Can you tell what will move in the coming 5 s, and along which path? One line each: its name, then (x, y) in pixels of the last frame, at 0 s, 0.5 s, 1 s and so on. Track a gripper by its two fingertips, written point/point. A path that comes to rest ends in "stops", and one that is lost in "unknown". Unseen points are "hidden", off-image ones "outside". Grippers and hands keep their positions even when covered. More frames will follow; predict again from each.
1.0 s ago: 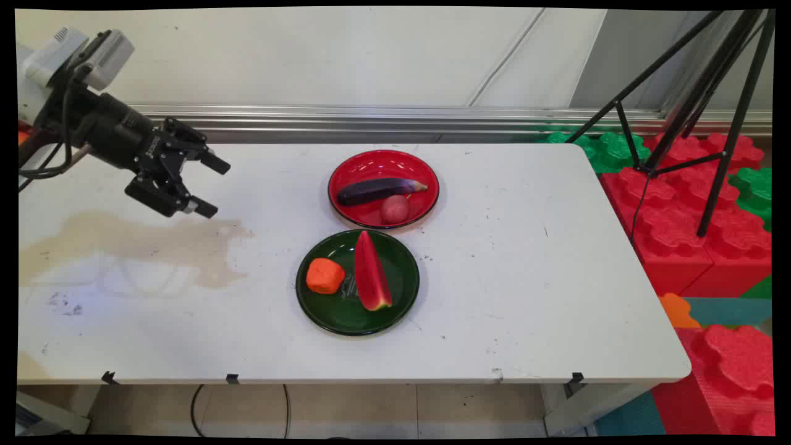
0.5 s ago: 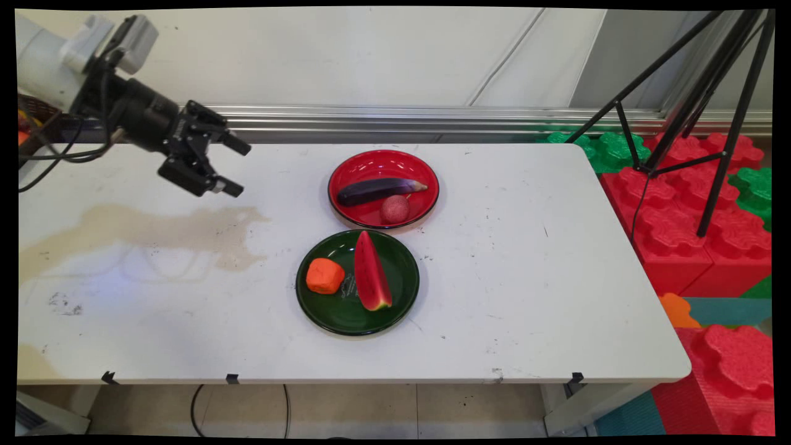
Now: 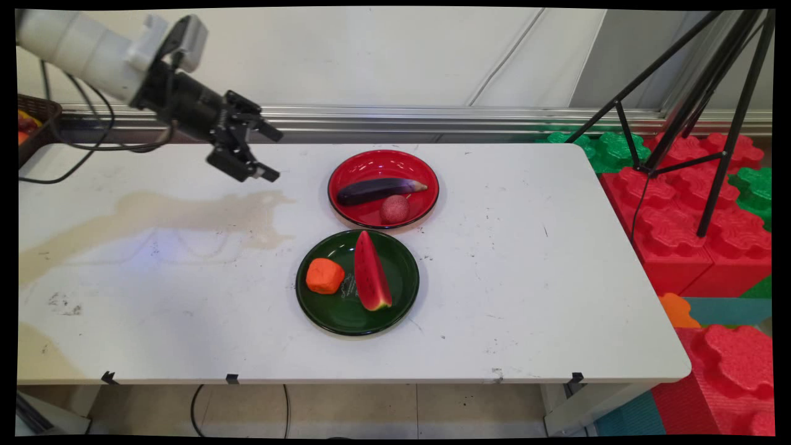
purple eggplant: (379, 189) (379, 189) (379, 189) (379, 189) (379, 189) (379, 189) (379, 189) (377, 187) (367, 179) (355, 168) (338, 163)
black two-finger gripper: (281, 136)/(277, 177) (313, 141)/(310, 179) (337, 149)/(336, 184) (353, 160)/(350, 193) (361, 170)/(353, 198) (365, 177)/(358, 202) (365, 180)/(361, 199) (362, 176)/(359, 194) (352, 168)/(348, 185) (338, 159)/(334, 176) (320, 155)/(314, 172)

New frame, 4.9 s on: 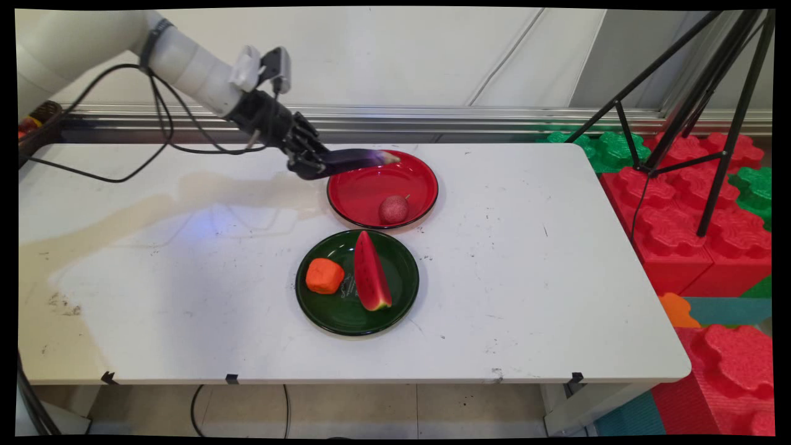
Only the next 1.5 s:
purple eggplant: (346, 161) (316, 171) (286, 181) (262, 189)
black two-finger gripper: (328, 152)/(323, 169) (298, 161)/(292, 179) (267, 171)/(261, 189) (243, 178)/(236, 197)

